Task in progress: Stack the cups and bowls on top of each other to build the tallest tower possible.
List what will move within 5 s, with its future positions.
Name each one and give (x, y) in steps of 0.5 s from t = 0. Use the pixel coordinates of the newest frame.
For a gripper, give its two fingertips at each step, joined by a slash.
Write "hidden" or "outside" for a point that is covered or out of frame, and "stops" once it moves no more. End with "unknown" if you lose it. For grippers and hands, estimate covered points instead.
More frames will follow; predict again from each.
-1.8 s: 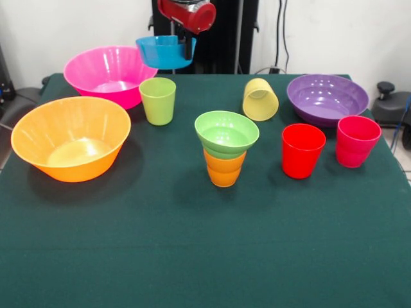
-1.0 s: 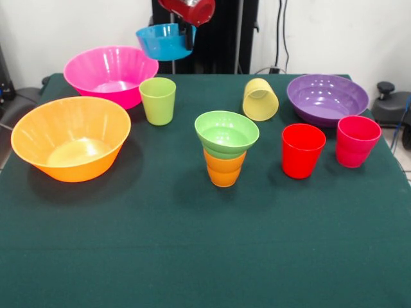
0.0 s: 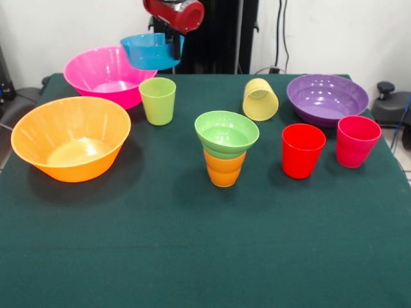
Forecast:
blue plastic bowl: (152, 51) (153, 58) (156, 62) (157, 67) (158, 73) (158, 79) (162, 79) (164, 80) (165, 84) (168, 89) (171, 92)
gripper: (173, 58)/(173, 58) (175, 65)/(175, 65) (178, 70)/(178, 70) (180, 74)/(180, 74) (181, 79)/(181, 79) (182, 88)/(182, 88) (185, 89)/(185, 89) (188, 88)/(188, 88) (188, 93)/(188, 93) (192, 98)/(192, 98) (195, 103)/(195, 103)

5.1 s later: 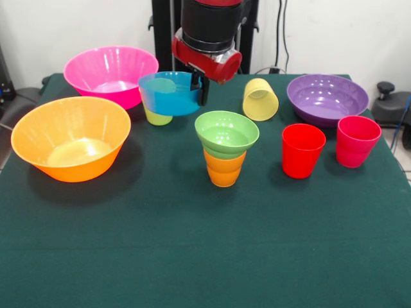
blue plastic bowl: (172, 93) (175, 92) (175, 91) (176, 95) (182, 101) (186, 106) (191, 105) (189, 104) (193, 104) (196, 103) (199, 102)
gripper: (196, 103)/(196, 103) (199, 103)/(199, 103) (199, 102)/(199, 102) (201, 104)/(201, 104) (206, 113)/(206, 113) (209, 119)/(209, 119) (214, 119)/(214, 119) (212, 117)/(212, 117) (214, 117)/(214, 117) (218, 117)/(218, 117) (220, 116)/(220, 116)

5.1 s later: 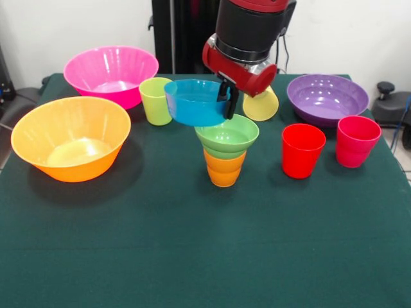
blue plastic bowl: (200, 102) (206, 107) (211, 110) (206, 109) (195, 110) (187, 109) (186, 108) (186, 108) (188, 108) (190, 108) (195, 108)
gripper: (221, 116)/(221, 116) (227, 121)/(227, 121) (231, 124)/(231, 124) (229, 123)/(229, 123) (215, 124)/(215, 124) (206, 124)/(206, 124) (204, 123)/(204, 123) (204, 123)/(204, 123) (206, 123)/(206, 123) (208, 123)/(208, 123) (213, 123)/(213, 123)

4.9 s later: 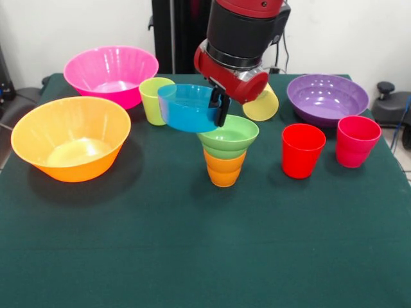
blue plastic bowl: (193, 108) (204, 107) (205, 106) (206, 106) (207, 105) (208, 105) (212, 105) (216, 105) stops
gripper: (212, 123)/(212, 123) (222, 122)/(222, 122) (222, 121)/(222, 121) (222, 121)/(222, 121) (223, 121)/(223, 121) (223, 121)/(223, 121) (227, 121)/(227, 121) (231, 120)/(231, 120) stops

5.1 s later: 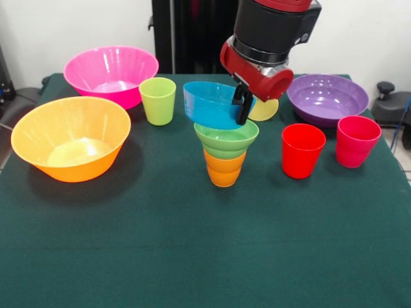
blue plastic bowl: (219, 105) (218, 108) (216, 109) (215, 107) (214, 107) (218, 105) (226, 104) (228, 104) (225, 103) stops

